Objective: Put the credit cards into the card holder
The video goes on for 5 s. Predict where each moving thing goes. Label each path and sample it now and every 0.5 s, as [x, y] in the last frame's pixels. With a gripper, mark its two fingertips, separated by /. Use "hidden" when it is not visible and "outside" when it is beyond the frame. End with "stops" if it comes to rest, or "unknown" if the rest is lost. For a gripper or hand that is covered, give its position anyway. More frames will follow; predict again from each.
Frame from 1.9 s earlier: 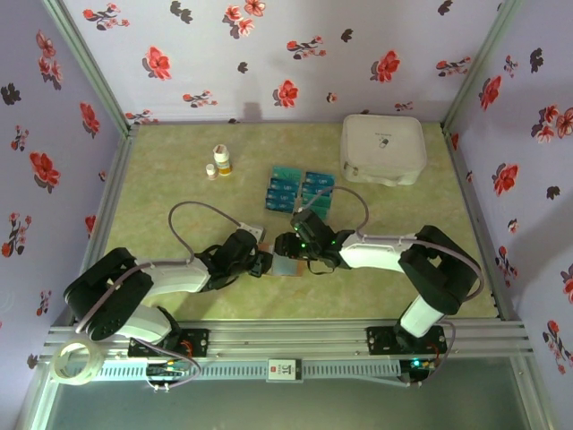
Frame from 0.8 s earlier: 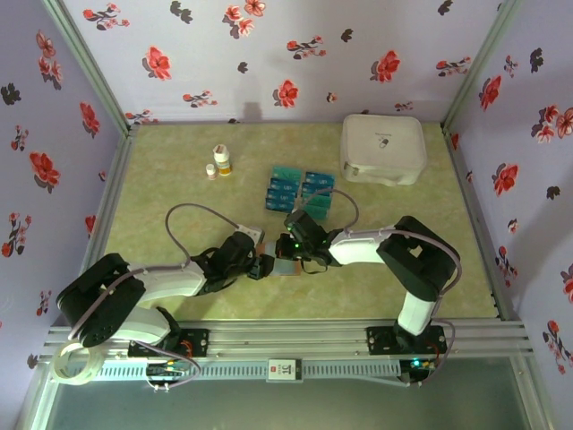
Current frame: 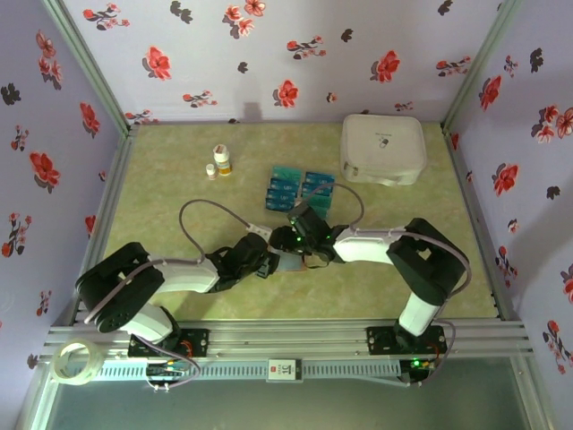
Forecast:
robot's left gripper: [261, 252]/[275, 257] [263, 251]/[277, 256] [258, 251]/[276, 258] [228, 240]/[253, 243] [221, 244]/[250, 245] [225, 234]/[255, 233] [230, 241]/[260, 244] [231, 249]/[260, 253] [232, 246]/[261, 251] [223, 217]/[255, 217] [203, 220]/[232, 210]
robot's right gripper: [274, 239]/[285, 242] [283, 238]/[294, 241] [276, 242]/[287, 245] [248, 233]/[259, 236] [248, 235]/[260, 237] [296, 233]/[311, 233] [308, 243]/[319, 243] [321, 247]/[323, 247] [318, 241]/[333, 242] [307, 194]/[333, 187] [284, 203]/[295, 195]

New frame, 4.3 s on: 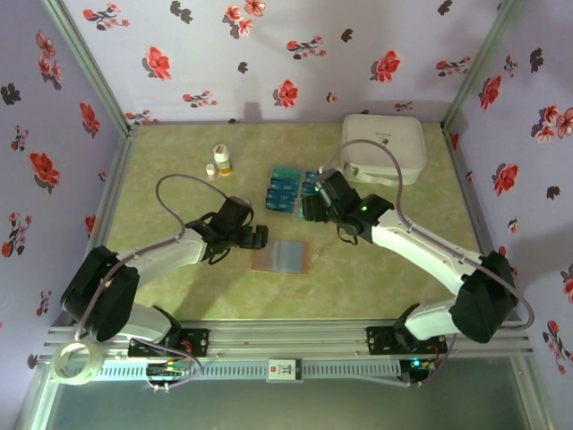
robot's left gripper: [231, 230]/[261, 233] [206, 217]/[237, 211] [206, 224]/[232, 213] stops
robot's right gripper: [311, 204]/[334, 202] [289, 193]/[306, 184] [281, 206]/[290, 199] [279, 205]/[287, 198] [279, 207]/[286, 201] [278, 211]/[284, 204] [279, 207]/[286, 199] [280, 209]/[287, 202] [280, 208]/[285, 202] [280, 205]/[283, 202] [280, 204]/[280, 203]

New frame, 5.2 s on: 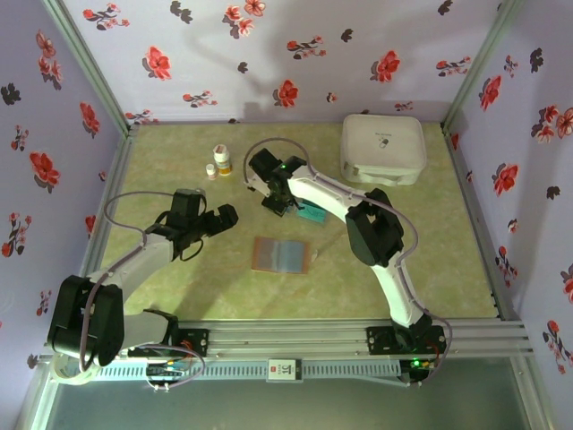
blue VIP credit card: [278, 207] [280, 215] [283, 222] [284, 230] [285, 237] [286, 244] [285, 245] [283, 245] [282, 244] [283, 247] [287, 254]
robot's left gripper: [207, 227]/[232, 215] [207, 229]/[233, 217] [217, 234]/[244, 227] [229, 237]/[259, 238] [231, 242]/[261, 249] [230, 242]/[260, 250] [226, 247]/[256, 254] [225, 248]/[256, 254] [224, 247]/[254, 254] [226, 241]/[257, 248] [230, 238]/[260, 246]
robot's right gripper: [279, 204]/[279, 203] [271, 193]/[271, 193] [289, 219]/[289, 219] [300, 239]/[301, 239] [297, 243]/[297, 243] [293, 246]/[293, 246] [292, 248]/[292, 248] [289, 248]/[289, 249] [288, 250]/[288, 250] [290, 247]/[290, 247] [293, 256]/[293, 256]

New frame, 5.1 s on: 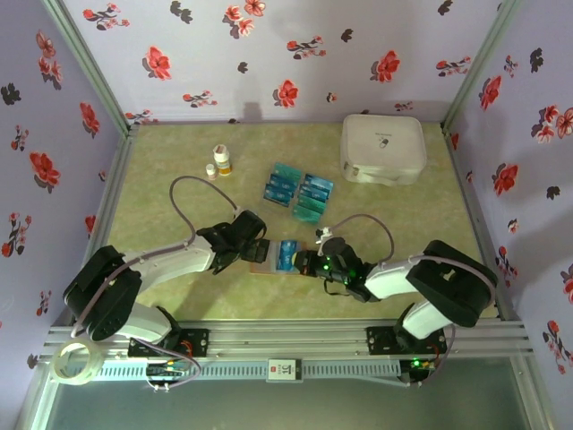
blue VIP credit card: [287, 255] [293, 254] [299, 254] [299, 252] [297, 251] [292, 250] [288, 250] [285, 250] [283, 249] [286, 250] [288, 247]
robot's left gripper: [230, 238]/[261, 245] [239, 239]/[269, 248] [245, 249]/[275, 259] [240, 253]/[270, 262] [234, 250]/[264, 258] [231, 250]/[262, 259] [231, 250]/[262, 259] [231, 250]/[262, 259] [226, 255]/[258, 259] [222, 255]/[254, 256] [219, 250]/[251, 251]
robot's right gripper: [294, 257]/[295, 257] [307, 255]/[307, 255] [307, 256]/[307, 256] [307, 252]/[307, 252] [303, 252]/[304, 252] [295, 248]/[295, 248] [293, 251]/[293, 251] [293, 250]/[293, 250] [291, 250]/[291, 250] [292, 247]/[293, 247] [297, 253]/[298, 253]

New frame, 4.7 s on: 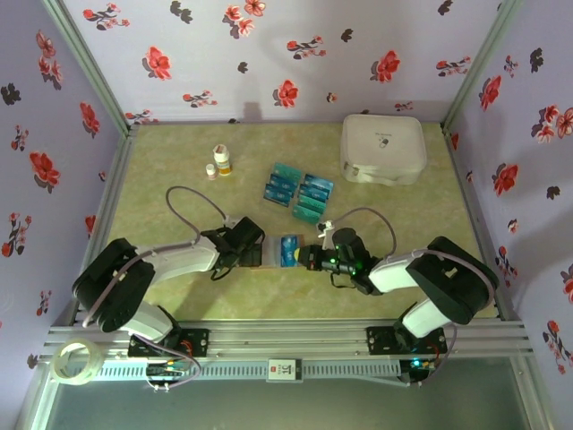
blue VIP credit card: [289, 251] [286, 245] [284, 242] [281, 244] [280, 244] [280, 245] [280, 247] stops
robot's right gripper: [297, 253]/[297, 253] [296, 249]/[296, 249] [293, 245]/[293, 245] [288, 245]/[288, 245] [287, 245]/[288, 245] [288, 246]/[288, 246] stops

